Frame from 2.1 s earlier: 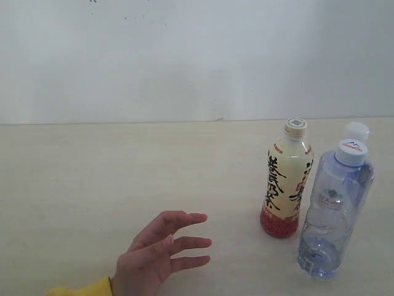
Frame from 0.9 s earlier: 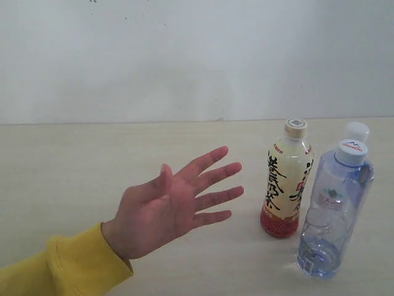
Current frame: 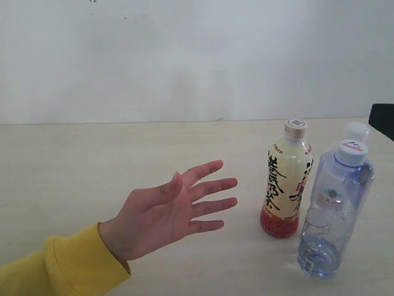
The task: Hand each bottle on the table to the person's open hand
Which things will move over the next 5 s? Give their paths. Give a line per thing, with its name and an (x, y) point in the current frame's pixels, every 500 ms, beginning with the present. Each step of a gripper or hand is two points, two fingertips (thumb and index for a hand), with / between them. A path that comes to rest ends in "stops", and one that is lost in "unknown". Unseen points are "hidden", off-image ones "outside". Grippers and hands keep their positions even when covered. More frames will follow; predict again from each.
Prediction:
blue-tinted plastic bottle: (334, 210) (334, 210) (334, 209) (335, 207) (335, 205) (288, 198) (229, 191) (167, 182) (93, 164) (6, 173) hidden
person's hand in yellow sleeve: (177, 174)/(222, 163) (178, 175)/(222, 163) (179, 178)/(223, 165) (181, 181)/(224, 166) (183, 184)/(226, 168) (187, 194)/(223, 167) (192, 206)/(220, 166) (172, 202)/(189, 158) (110, 182)/(105, 147) outside outside
robot's right gripper: (377, 111)/outside (351, 123)/outside (329, 149)/(382, 128) (325, 157)/(366, 139) (336, 149)/(359, 140) (331, 134)/(354, 127) (252, 143)/(272, 129) (151, 125)/(172, 109) (194, 90)/(238, 66) (283, 88)/(332, 72) (273, 117)/(315, 101)

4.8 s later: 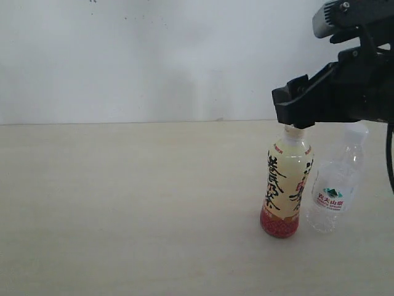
cream and red tea bottle: (287, 181) (287, 181) (291, 178) (242, 175) (193, 172) (169, 181) hidden hidden hidden hidden hidden
clear water bottle with white label: (337, 181) (337, 181) (337, 181) (337, 181) (337, 181) (337, 181) (337, 181) (337, 181) (339, 181) (323, 174) (263, 174)
person's hand in yellow sleeve: outside outside (203, 223)/(201, 156) (204, 212)/(187, 153) (206, 202)/(172, 149) (179, 208)/(149, 154) outside outside (241, 244)/(222, 164) (235, 242)/(220, 159) (230, 239)/(212, 154)
robot's right gripper: (279, 96)/(325, 79) (272, 124)/(314, 109) (276, 132)/(300, 124) (252, 111)/(273, 102) (167, 119)/(190, 105) (156, 114)/(194, 90) (357, 103)/outside (335, 116)/outside (340, 120)/outside (335, 104)/(360, 101) (247, 118)/(270, 109)

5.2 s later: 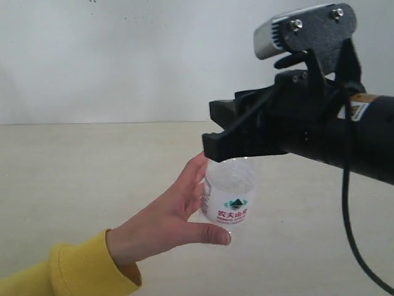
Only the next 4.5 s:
clear water bottle with white label: (231, 178) (208, 175) (126, 179) hidden hidden hidden hidden hidden hidden hidden
person's hand in yellow sleeve: (229, 238)/(208, 152) (217, 215)/(187, 152) (133, 215)/(105, 164) outside outside outside outside outside outside outside
robot's right gripper: (211, 111)/(235, 101) (178, 99)/(203, 89) (275, 26)/(304, 20) outside outside outside outside outside stops

